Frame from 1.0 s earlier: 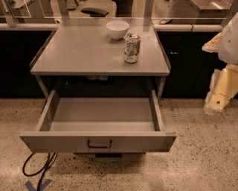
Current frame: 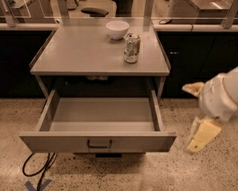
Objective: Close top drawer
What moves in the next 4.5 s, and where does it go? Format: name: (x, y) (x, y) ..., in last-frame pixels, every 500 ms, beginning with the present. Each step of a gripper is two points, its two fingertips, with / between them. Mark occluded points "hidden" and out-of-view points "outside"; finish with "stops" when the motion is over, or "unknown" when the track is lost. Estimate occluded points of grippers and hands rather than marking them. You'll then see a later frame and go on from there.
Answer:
grey drawer with black handle: (101, 118) (101, 118) (101, 118) (101, 118) (101, 116) (102, 112) (103, 108) (103, 103) (103, 103) (104, 99)
white gripper with yellow fingers: (183, 88)/(189, 151) (161, 124)/(163, 176) (141, 157)/(147, 190) (143, 153)/(143, 190) (144, 148)/(140, 187) (144, 142)/(137, 180) (145, 135)/(136, 175) (142, 126)/(133, 164) (142, 125)/(133, 162) (140, 117)/(133, 149)

